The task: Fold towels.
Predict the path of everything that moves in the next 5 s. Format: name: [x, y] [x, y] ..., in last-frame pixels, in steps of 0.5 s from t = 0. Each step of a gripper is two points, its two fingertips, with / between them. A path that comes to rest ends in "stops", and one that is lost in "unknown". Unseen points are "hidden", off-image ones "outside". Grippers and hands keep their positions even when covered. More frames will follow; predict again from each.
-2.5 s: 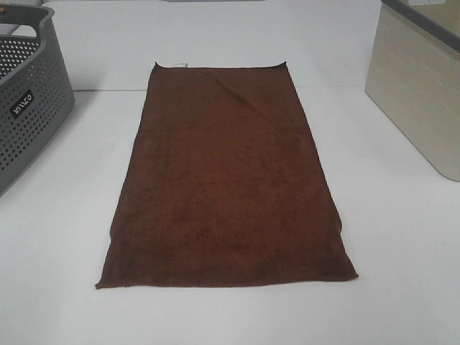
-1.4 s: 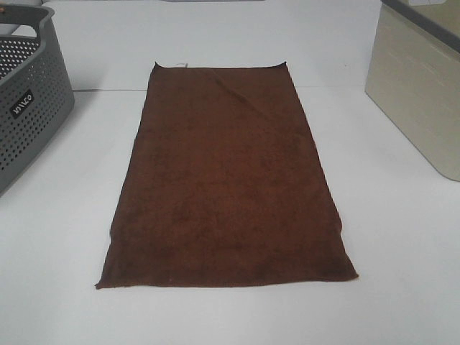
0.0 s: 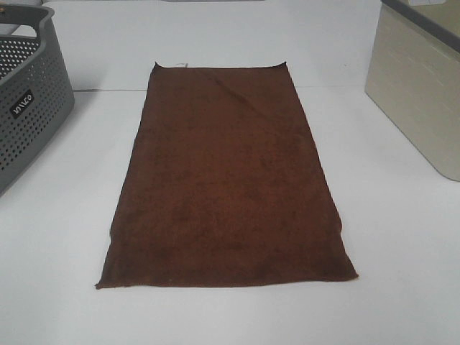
brown towel: [226, 188] [226, 188] [226, 188] [226, 188] [226, 188] [226, 188] [226, 188] [226, 190] [227, 193] [226, 190] [223, 177]
left gripper: outside outside outside outside outside [86, 195]/[41, 227] [127, 215]/[87, 239] [146, 231]/[116, 247] [141, 240]/[127, 250] [139, 235]/[134, 240] [140, 199]/[136, 204]
right gripper: outside outside outside outside outside [372, 225]/[434, 240] [344, 229]/[395, 245] [329, 232]/[365, 246] [327, 234]/[344, 243] [323, 224]/[327, 229] [313, 187]/[317, 192]

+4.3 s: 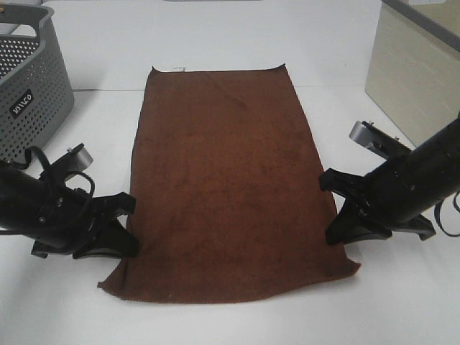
brown towel: [227, 195] [224, 181] [221, 168] [218, 147] [217, 131] [220, 131] [221, 132] [221, 132] [221, 132] [221, 132] [221, 136]
left gripper: [138, 247]/[134, 252] [139, 211]/[135, 216] [141, 176]/[137, 180] [146, 118]/[142, 122] [155, 74]/[144, 82] [167, 75]/[143, 91] [163, 85]/[129, 105] [155, 99]/[112, 120] [158, 116]/[118, 134] [163, 134]/[132, 148] [152, 153]/[147, 156]
right gripper: [326, 236]/[330, 241] [316, 199]/[320, 204] [307, 163]/[310, 168] [297, 111]/[300, 116] [290, 77]/[296, 81] [286, 84]/[303, 87] [286, 90]/[312, 96] [286, 96]/[321, 106] [286, 117]/[322, 128] [286, 141]/[319, 152] [295, 154]/[298, 156]

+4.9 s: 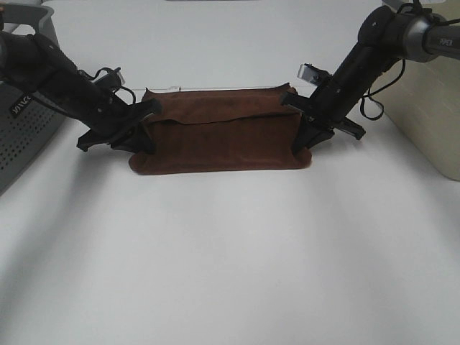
brown towel: [221, 132] [216, 158] [213, 157] [210, 144] [207, 140] [206, 141] [204, 141] [181, 132] [204, 131] [233, 140] [239, 142]
left gripper: [155, 149]/[150, 152] [133, 179]/[128, 182] [125, 165]/[119, 167] [129, 133]/[124, 136] [132, 127]/[128, 130] [134, 129]/[130, 131] [136, 130]/[131, 133] [121, 92]/[116, 95] [193, 82]/[188, 85] [260, 76]/[226, 95] [214, 40]/[171, 61]
right gripper: [293, 150]/[296, 152] [308, 176]/[312, 179] [312, 165]/[316, 168] [299, 141]/[303, 144] [288, 134]/[300, 138] [283, 128]/[309, 138] [278, 122]/[318, 137] [280, 103]/[325, 120] [291, 61]/[339, 79] [296, 52]/[345, 69] [256, 45]/[295, 75]

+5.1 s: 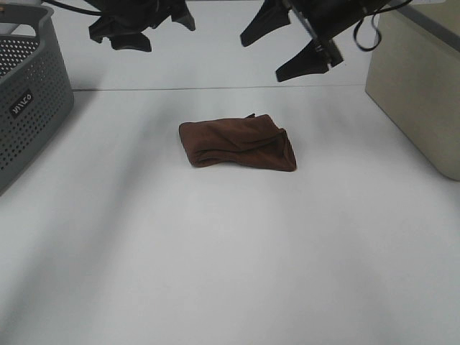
left gripper: [194, 28]/[150, 49] [179, 45]/[134, 63] [175, 56]/[129, 70] [150, 60]/[98, 65] outside outside outside outside outside outside outside
right gripper: [243, 42]/[278, 78] [210, 109]/[242, 137] [237, 104]/[271, 132] [272, 70]/[319, 89] [316, 36]/[375, 50] outside outside outside outside outside outside

